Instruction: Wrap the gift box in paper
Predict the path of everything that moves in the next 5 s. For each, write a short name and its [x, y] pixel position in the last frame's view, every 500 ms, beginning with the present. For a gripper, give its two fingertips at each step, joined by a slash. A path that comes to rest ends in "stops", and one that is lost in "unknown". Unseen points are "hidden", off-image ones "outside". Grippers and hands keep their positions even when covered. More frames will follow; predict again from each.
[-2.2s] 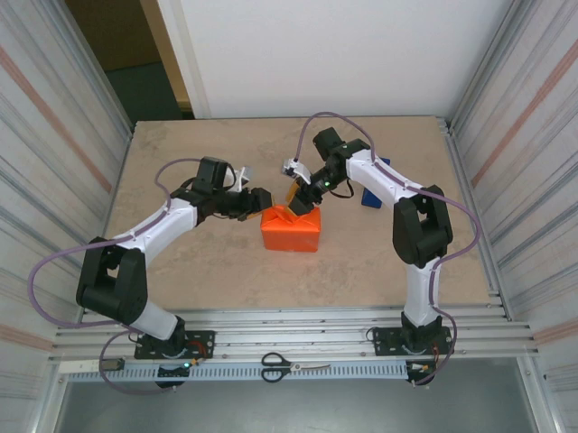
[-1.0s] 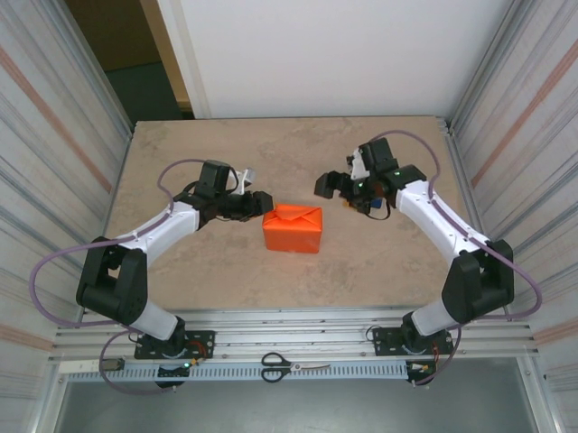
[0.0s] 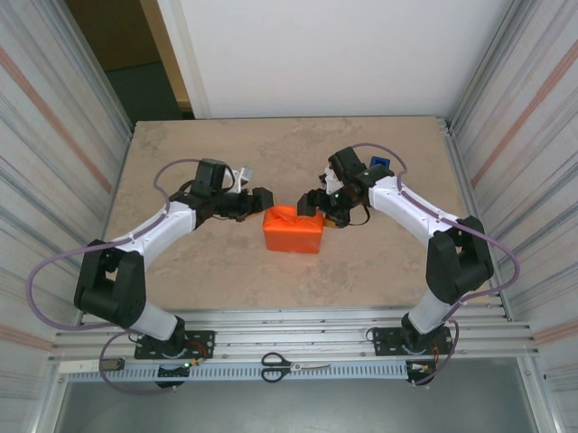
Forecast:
robot's left gripper: [262, 210]/[276, 203] [264, 209]/[274, 203] [260, 211]/[277, 204] [265, 222]/[282, 217] [266, 224]/[280, 220] [265, 224]/[281, 220] [266, 218]/[282, 211] [267, 221]/[282, 216] stops
robot's right gripper: [300, 216]/[320, 223] [301, 216]/[319, 222] [301, 216]/[320, 222] [300, 216]/[320, 222] [294, 211]/[320, 219] [297, 222]/[320, 226] [297, 222]/[320, 227] [296, 220]/[323, 225] [352, 171]/[377, 183] [387, 178]/[393, 186] [380, 181]/[383, 186]

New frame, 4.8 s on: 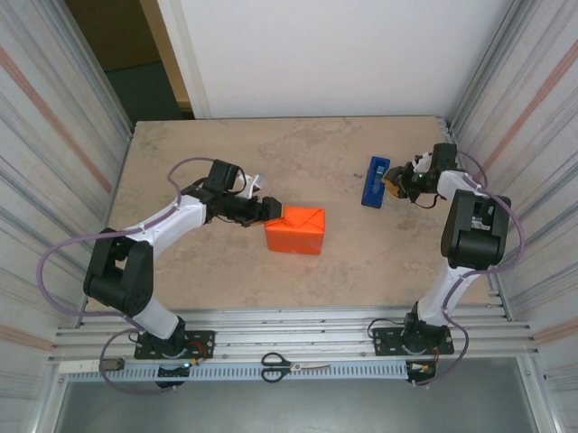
robot's right gripper: [382, 179]/[386, 185] [377, 182]/[380, 187] [376, 182]/[377, 185] [376, 183]/[377, 184] [378, 174]/[378, 174] [369, 204]/[369, 204] [368, 210]/[368, 211] [372, 215]/[373, 215] stops

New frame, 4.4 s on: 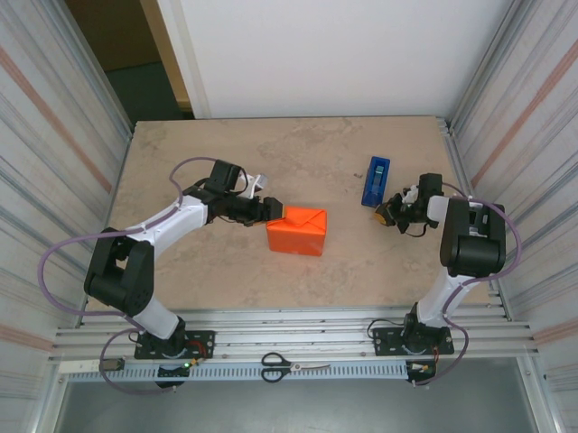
robot's right gripper: [374, 214]/[374, 215] [375, 215]/[376, 215] [376, 215]/[376, 215] [380, 221]/[380, 221] [363, 204]/[363, 204] [313, 191]/[313, 191] [294, 217]/[294, 217] [296, 226]/[297, 226] [295, 223]/[296, 223] [296, 227]/[297, 228] [297, 229]/[298, 229]

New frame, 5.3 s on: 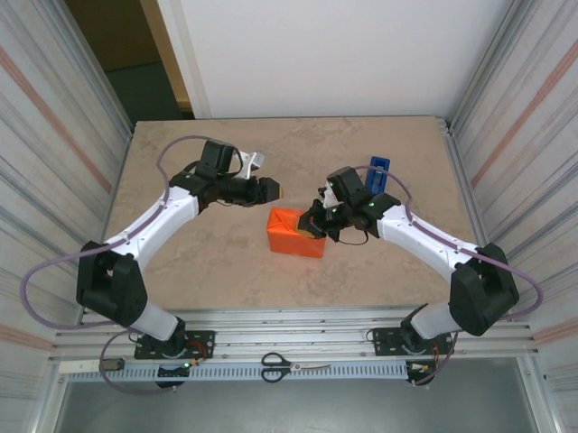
robot's left gripper: [273, 197]/[283, 195] [299, 202]/[299, 202] [301, 216]/[301, 216] stops
robot's right gripper: [297, 229]/[298, 229] [297, 229]/[297, 229] [296, 228]/[297, 228] [294, 226]/[296, 227] [290, 219]/[296, 224] [294, 233]/[301, 239] [303, 223]/[304, 224] [296, 227]/[297, 228] [298, 237]/[298, 238] [292, 226]/[293, 227] [293, 230]/[294, 230]

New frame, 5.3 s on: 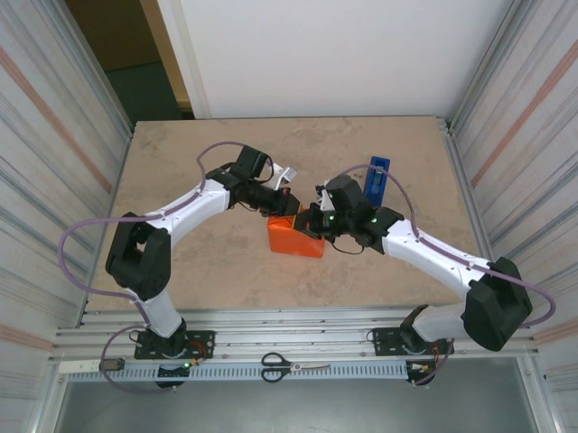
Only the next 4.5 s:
orange wrapped gift box: [297, 232] [297, 232] [297, 232] [297, 231] [297, 231] [298, 221] [300, 205] stops
robot's left gripper: [302, 215]/[302, 215] [302, 214]/[302, 214] [302, 214]/[302, 214] [295, 195]/[303, 194] [251, 228]/[265, 231] [271, 224]/[280, 229] [271, 200]/[280, 199] [211, 200]/[232, 199] [174, 203]/[201, 202] [178, 205]/[208, 206]
robot's right gripper: [293, 225]/[293, 225] [294, 225]/[295, 225] [298, 230]/[298, 231] [324, 212]/[335, 213] [322, 247]/[342, 234] [314, 236]/[328, 225] [315, 199]/[330, 197] [384, 184]/[416, 187] [400, 206]/[428, 213] [389, 198]/[418, 202]

